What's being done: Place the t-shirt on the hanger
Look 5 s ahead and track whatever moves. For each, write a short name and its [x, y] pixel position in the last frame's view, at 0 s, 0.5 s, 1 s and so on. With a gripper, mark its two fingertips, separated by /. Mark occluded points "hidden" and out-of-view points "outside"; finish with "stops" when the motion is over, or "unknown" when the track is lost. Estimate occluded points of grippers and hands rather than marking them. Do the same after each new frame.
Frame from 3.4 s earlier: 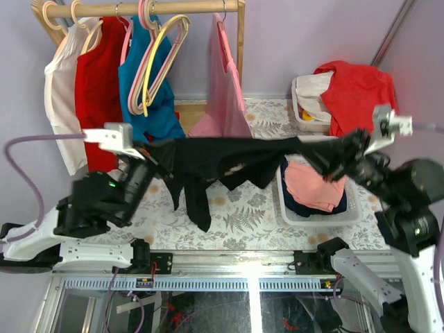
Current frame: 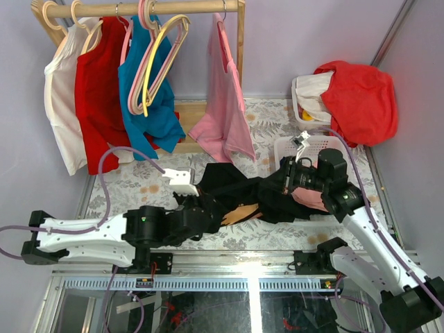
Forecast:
black t-shirt: [243, 197] [242, 201] [240, 204] stops
robot's left gripper: [211, 193]/[211, 193] [201, 200]/[201, 200] [199, 207]/[205, 207] [196, 207]/[202, 207] [196, 207]/[201, 207] [195, 208]/[200, 208] stops
robot's right gripper: [261, 182]/[261, 182] [250, 196]/[251, 195] [259, 174]/[267, 170] [198, 105]/[204, 104] [151, 90]/[158, 88] [144, 93]/[150, 91] [139, 95]/[145, 92] [139, 85]/[146, 82] [137, 84]/[145, 80] [138, 83]/[143, 80] [140, 84]/[141, 84]

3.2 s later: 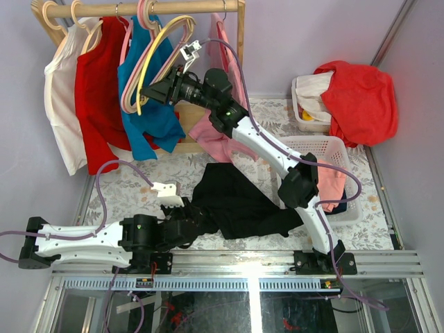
yellow hanger: [162, 58] [163, 57] [164, 56] [165, 57] [167, 57] [177, 58] [187, 59] stops
robot's right gripper: [139, 91]/[145, 88] [138, 80]/[145, 76] [138, 84]/[144, 81] [139, 82]/[140, 81] [145, 86]/[146, 85] [161, 84]/[162, 84] [177, 78]/[177, 78] [177, 72]/[181, 70] [170, 63]/[175, 63] [170, 65]/[174, 65] [171, 67]/[177, 67]

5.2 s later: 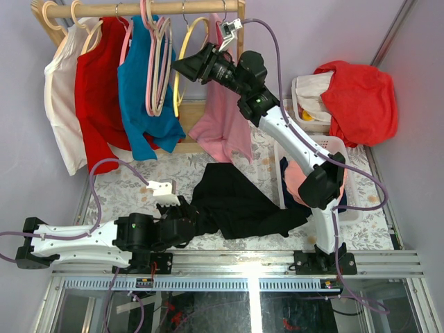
yellow hanger: [189, 60] [187, 56] [184, 59] [205, 91] [238, 125] [265, 173] [271, 210] [269, 229] [269, 236] [268, 235] [266, 234]
robot's left gripper: [190, 206]/[195, 206] [190, 206]/[195, 206] [190, 206]/[195, 206] [188, 205]/[193, 205] [190, 206]/[198, 206] [201, 212]/[208, 212] [200, 205]/[200, 205] [205, 191]/[205, 191] [212, 177]/[212, 177] [211, 169]/[211, 169] [212, 168]/[212, 168]
robot's right gripper: [171, 63]/[177, 63] [173, 64]/[174, 64] [173, 70]/[174, 70] [192, 99]/[192, 99] [245, 162]/[245, 161] [275, 212]/[275, 211] [280, 243]/[280, 242] [283, 258]/[283, 257] [285, 259]/[284, 259] [287, 260]/[287, 259] [281, 255]/[280, 255]

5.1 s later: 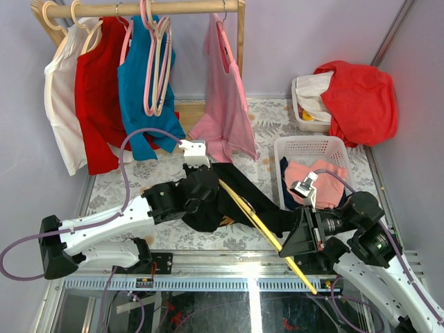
black t-shirt: [237, 200] [234, 201] [230, 203] [230, 203] [230, 204] [230, 203] [224, 197] [217, 181] [220, 185] [222, 189] [224, 195]
yellow hanger: [266, 234] [264, 228] [268, 217] [274, 217] [274, 218] [271, 218] [265, 217] [272, 210] [287, 211] [297, 216] [307, 229]
robot's left gripper: [211, 168]/[211, 168] [212, 166]/[212, 166] [214, 159]/[214, 159] [216, 160]/[216, 160] [217, 163]/[217, 163] [216, 164]/[216, 164] [215, 151]/[215, 151] [215, 129]/[215, 129] [203, 138]/[203, 138] [194, 144]/[194, 144] [223, 166]/[223, 166]
robot's right gripper: [279, 253]/[279, 253] [272, 245]/[272, 245] [276, 233]/[276, 232] [284, 236]/[284, 235] [284, 231]/[284, 231] [282, 238]/[282, 238] [274, 239]/[273, 238] [288, 235]/[288, 234] [299, 230]/[299, 229] [307, 230]/[308, 229] [314, 242]/[314, 241]

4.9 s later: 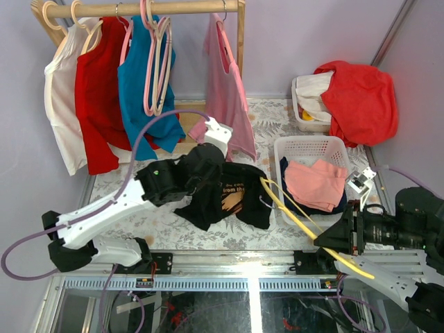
black t-shirt: [224, 195] [225, 198] [225, 198] [226, 198] [227, 198] [227, 198] [228, 197] [228, 195] [227, 195] [216, 173] [210, 183]
yellow hanger: [307, 228] [306, 234] [302, 238] [310, 239] [316, 243] [311, 235] [312, 229] [316, 228] [312, 229] [286, 209] [286, 222]
robot's left gripper: [220, 164]/[220, 164] [240, 184]/[240, 184] [241, 184]/[241, 184] [240, 183]/[240, 183] [241, 184]/[241, 184] [242, 182]/[242, 182] [243, 174]/[243, 174] [240, 170]/[240, 170] [233, 159]/[233, 159] [193, 98]/[193, 98] [216, 182]/[216, 182]
robot's right gripper: [313, 240]/[314, 240] [309, 250]/[310, 249] [312, 253]/[312, 252] [316, 257]/[316, 256] [323, 259]/[323, 259] [310, 248]/[311, 248] [312, 243]/[312, 242] [324, 249]/[325, 248] [316, 248]/[317, 247] [282, 222]/[282, 221] [311, 255]/[311, 254]

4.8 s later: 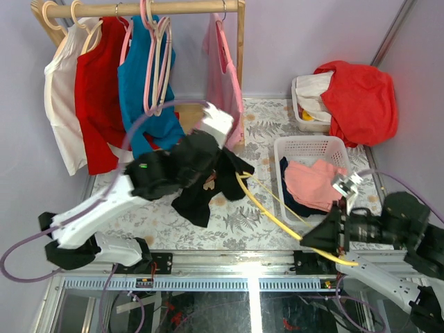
black t-shirt: [210, 181] [212, 185] [214, 189] [214, 189] [213, 188] stops
yellow hanger: [288, 219] [284, 227] [280, 234] [276, 228] [267, 224] [265, 216] [277, 211] [276, 213] [276, 212] [276, 215] [276, 217]
robot's left gripper: [212, 147]/[212, 147] [225, 182]/[225, 182] [229, 178]/[229, 178] [228, 177]/[228, 177] [227, 170]/[227, 170] [227, 164]/[227, 164] [232, 155]/[232, 155] [231, 155]/[231, 155] [225, 171]/[225, 171] [226, 171]/[226, 171] [235, 164]/[235, 164]
robot's right gripper: [299, 241]/[299, 240] [304, 253]/[304, 252] [291, 251]/[291, 251] [287, 243]/[287, 242] [274, 241]/[274, 240] [277, 236]/[277, 235] [293, 233]/[293, 232] [295, 237]/[294, 236] [286, 226]/[286, 225] [281, 225]/[280, 224] [279, 232]/[278, 232]

